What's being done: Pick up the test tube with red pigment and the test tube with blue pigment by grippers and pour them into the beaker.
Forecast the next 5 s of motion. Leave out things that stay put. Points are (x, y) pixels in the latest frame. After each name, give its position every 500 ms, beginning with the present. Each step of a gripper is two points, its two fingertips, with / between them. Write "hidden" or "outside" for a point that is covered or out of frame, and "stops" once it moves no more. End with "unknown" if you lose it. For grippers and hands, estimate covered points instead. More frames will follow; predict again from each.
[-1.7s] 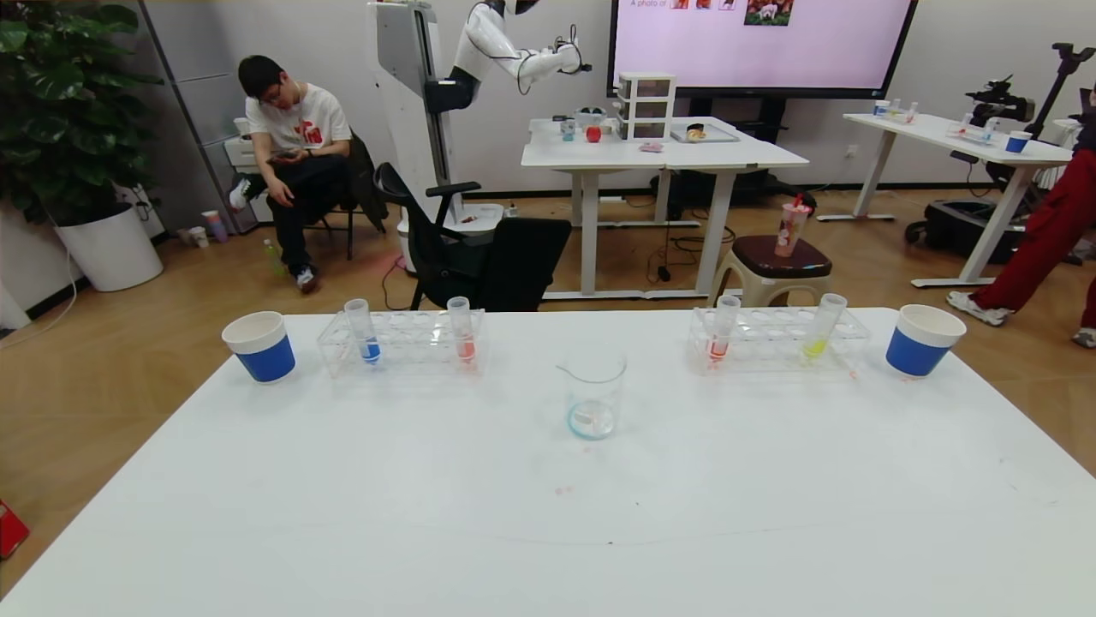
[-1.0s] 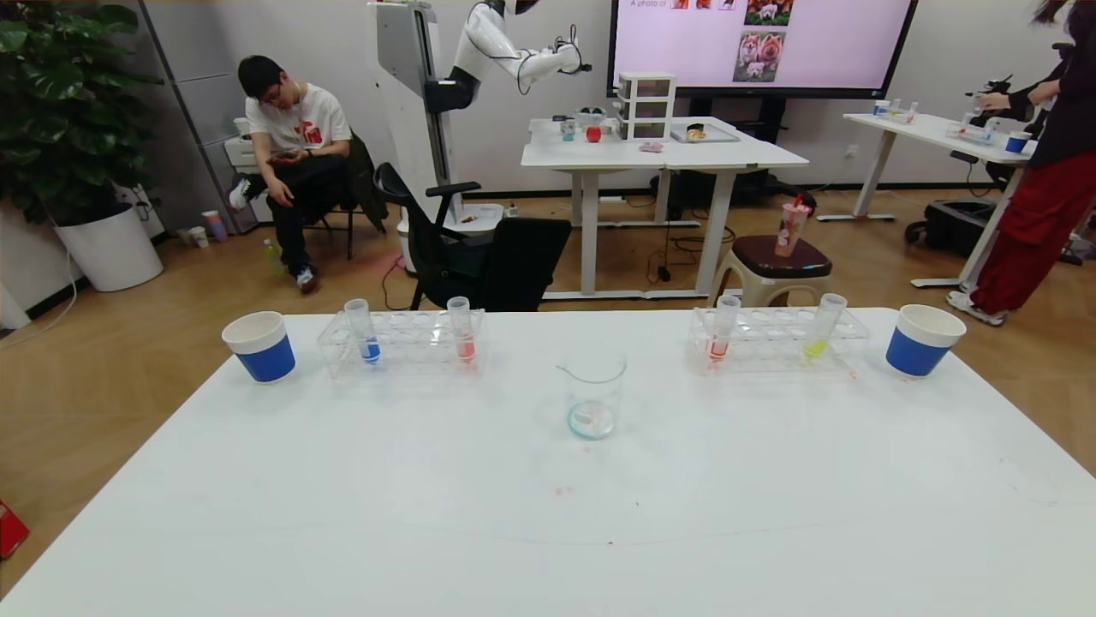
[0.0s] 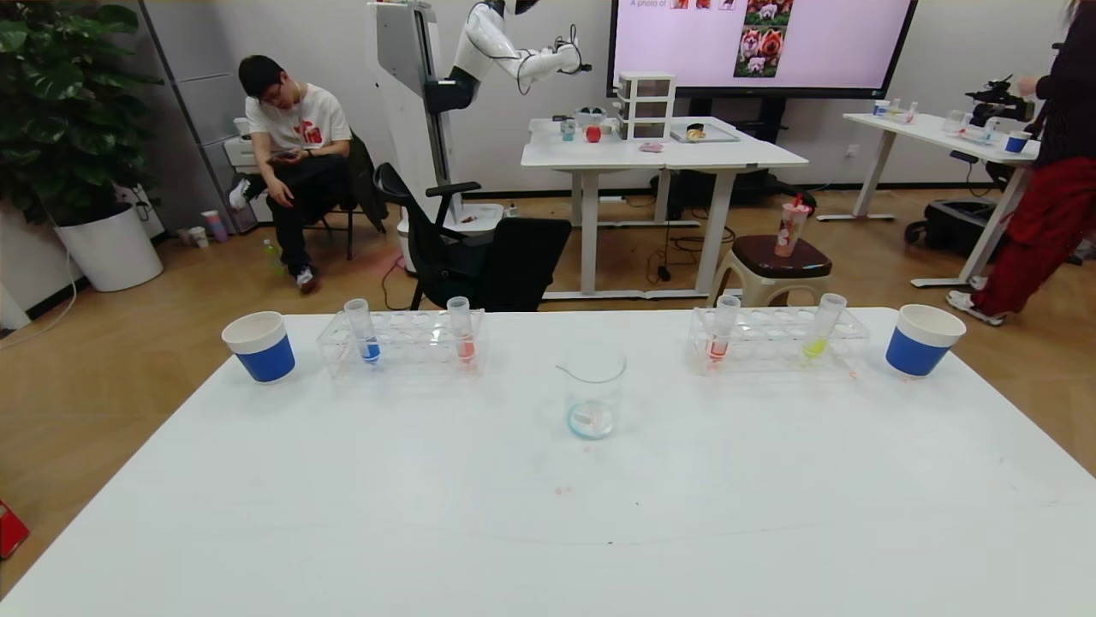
test tube with red pigment: (723, 331) (723, 331) (723, 331) (723, 331) (723, 331) (723, 331) (723, 321) (725, 297) (712, 283) (673, 282) (639, 284)
robot's right gripper: outside (920, 301)/(1015, 288) (735, 266)/(803, 261) (693, 301)/(753, 297) (695, 296)/(754, 296) (694, 299)/(739, 298) (710, 297)/(727, 297) (720, 268)/(738, 268) (704, 248)/(720, 246) (651, 259)/(663, 244) (622, 277)/(631, 256)

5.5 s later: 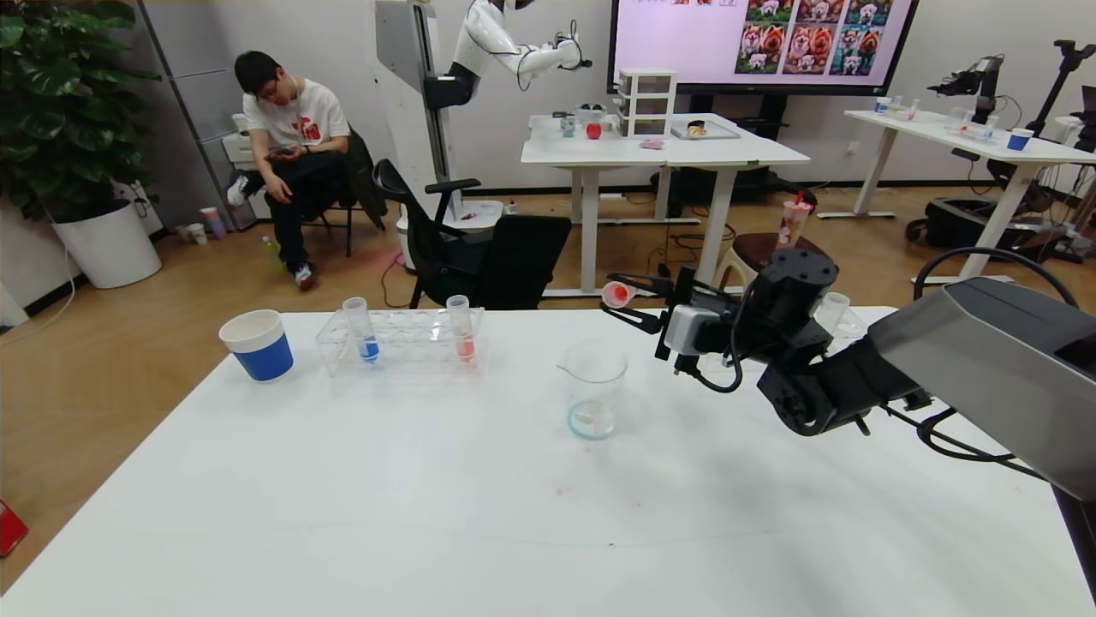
test tube with red pigment: (618, 293) (617, 293) (613, 292) (611, 290) (611, 287) (628, 281) (686, 255) (745, 228) (848, 227) (937, 249) (952, 281)
robot's right gripper: (601, 293)/(608, 272) (600, 297)/(605, 277) (593, 298)/(598, 280) (593, 302)/(597, 285) (594, 302)/(596, 287) (592, 297)/(595, 281) (630, 204)/(644, 185) (719, 172)/(738, 170) (836, 181)/(855, 180) (938, 205)/(961, 205) (944, 238)/(966, 238)

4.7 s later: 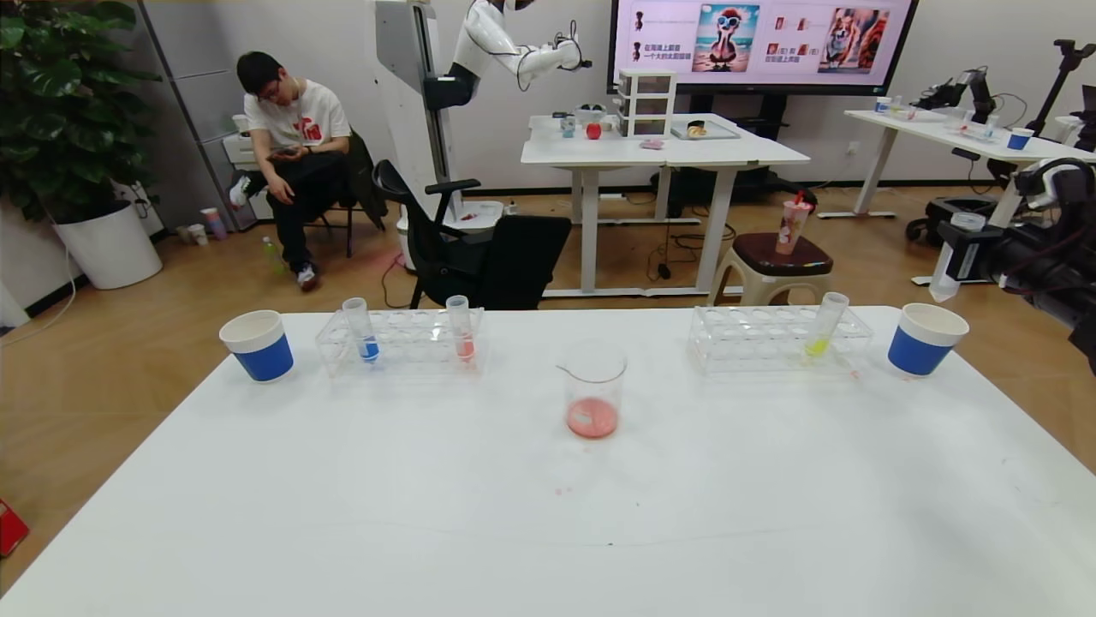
test tube with red pigment: (956, 257) (951, 292) (935, 320) (927, 330) stops
robot's right gripper: (945, 218)/(968, 218) (944, 253)/(965, 253) (936, 279)/(957, 279) (905, 283)/(978, 285) (860, 231)/(932, 227) (857, 165)/(940, 156) outside outside outside outside outside

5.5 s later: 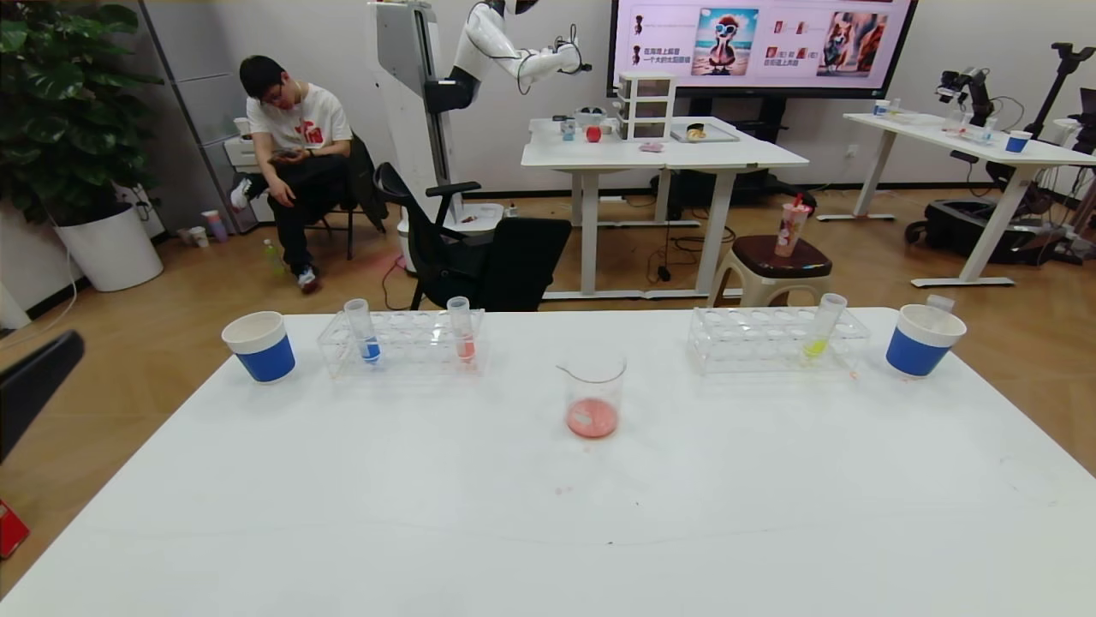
test tube with blue pigment: (363, 334) (363, 334) (363, 334) (363, 334) (363, 333) (362, 329) (371, 314) (406, 272) (441, 229) (512, 232) (582, 258)
robot's left gripper: outside/(91, 355) (187, 290)/(285, 290) (275, 323)/(351, 323) (303, 327)/(372, 327) (317, 312)/(383, 310) (351, 312)/(363, 311) (351, 299)/(368, 299) (338, 253)/(357, 252) (387, 205)/(405, 205) (549, 207)/(566, 215) (615, 235)/(627, 254)

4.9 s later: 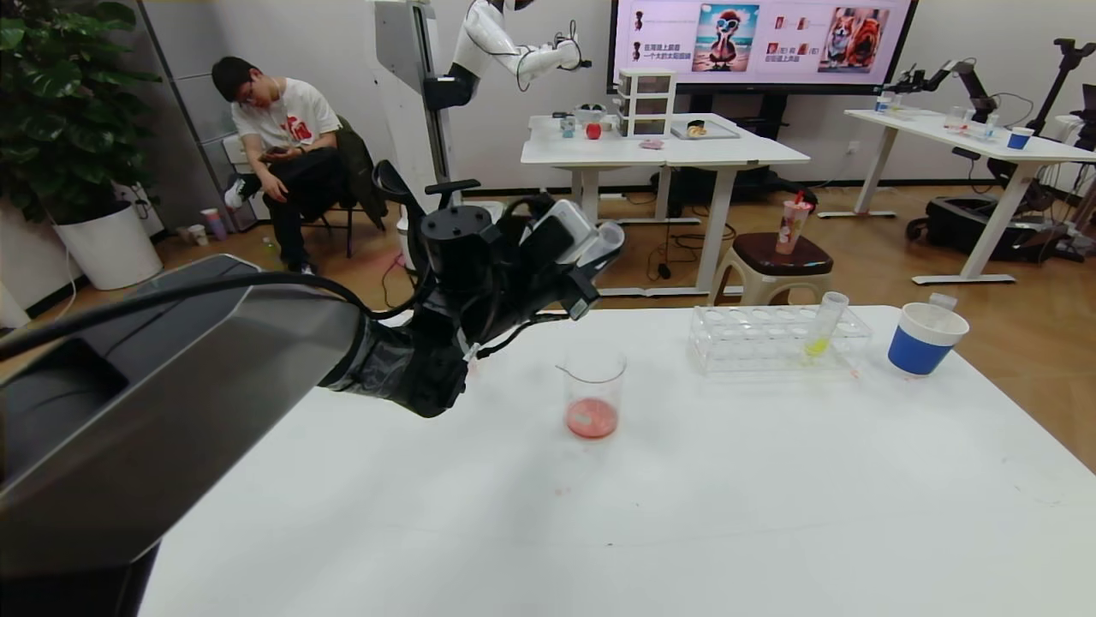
test tube with blue pigment: (582, 255) (581, 265) (579, 285) (582, 300) (579, 301) (570, 296) (569, 296) (568, 295) (568, 287) (553, 267) (475, 224)
robot's left gripper: (607, 229)/(622, 246) (612, 246)/(620, 268) (595, 278)/(598, 299) (602, 295)/(604, 316) (600, 300)/(601, 319) (592, 295)/(593, 313) (590, 297)/(590, 313) (590, 299)/(588, 315) (591, 300)/(589, 315) (576, 252)/(581, 272) (480, 188)/(501, 195)

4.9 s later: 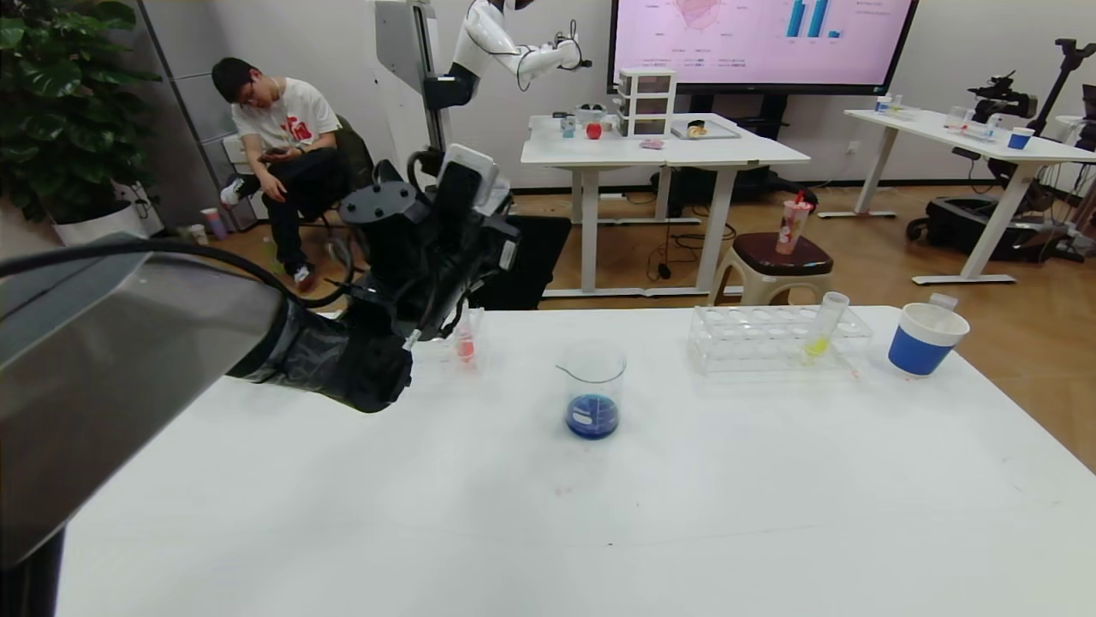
test tube with blue pigment: (485, 223) (404, 232) (300, 238) (232, 254) (247, 290) (252, 315) (247, 336) stops
robot's left gripper: (493, 187)/(513, 196) (405, 208)/(426, 208) (282, 205)/(303, 204) (210, 229)/(230, 227) (235, 269)/(254, 267) (241, 290)/(260, 287) (210, 281)/(281, 273) (254, 230)/(325, 226) (281, 187)/(363, 183) (80, 122)/(220, 131) outside

